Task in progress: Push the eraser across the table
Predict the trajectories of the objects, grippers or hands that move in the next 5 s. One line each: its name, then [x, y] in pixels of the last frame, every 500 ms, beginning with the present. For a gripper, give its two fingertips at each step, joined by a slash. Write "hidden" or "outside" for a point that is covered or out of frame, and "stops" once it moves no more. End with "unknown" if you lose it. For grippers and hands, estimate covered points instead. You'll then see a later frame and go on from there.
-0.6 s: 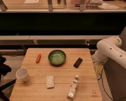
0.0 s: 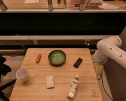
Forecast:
robot's right gripper: [97, 73]/[93, 58] [97, 73]/[93, 58] [97, 73]/[93, 58] [97, 73]/[93, 58] [95, 68]/[91, 55] [94, 66]/[90, 54] [93, 65]/[89, 53] [91, 64]/[87, 52] [90, 64]/[86, 52] [89, 64]/[85, 52] [88, 64]/[85, 53]

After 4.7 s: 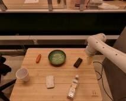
robot's right gripper: [89, 64]/[85, 53] [88, 64]/[84, 53] [88, 65]/[84, 54] [87, 65]/[83, 54] [87, 65]/[83, 54] [87, 66]/[83, 55] [86, 66]/[82, 55] [85, 65]/[82, 57] [84, 63]/[83, 61] [82, 62]/[82, 62] [80, 63]/[80, 62]

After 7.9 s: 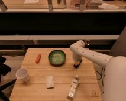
robot's right gripper: [76, 65]/[76, 64] [76, 65]/[76, 64] [76, 65]/[76, 64] [76, 65]/[76, 64] [76, 65]/[76, 64] [76, 65]/[76, 64] [76, 65]/[76, 64] [76, 65]/[76, 64] [77, 66]/[75, 62] [76, 65]/[76, 63] [78, 68]/[74, 61]

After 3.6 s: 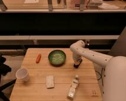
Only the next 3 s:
robot's right gripper: [76, 65]/[76, 64] [77, 66]/[75, 63] [77, 66]/[75, 63] [78, 69]/[74, 60] [77, 68]/[72, 58] [78, 66]/[72, 56] [80, 66]/[76, 57]

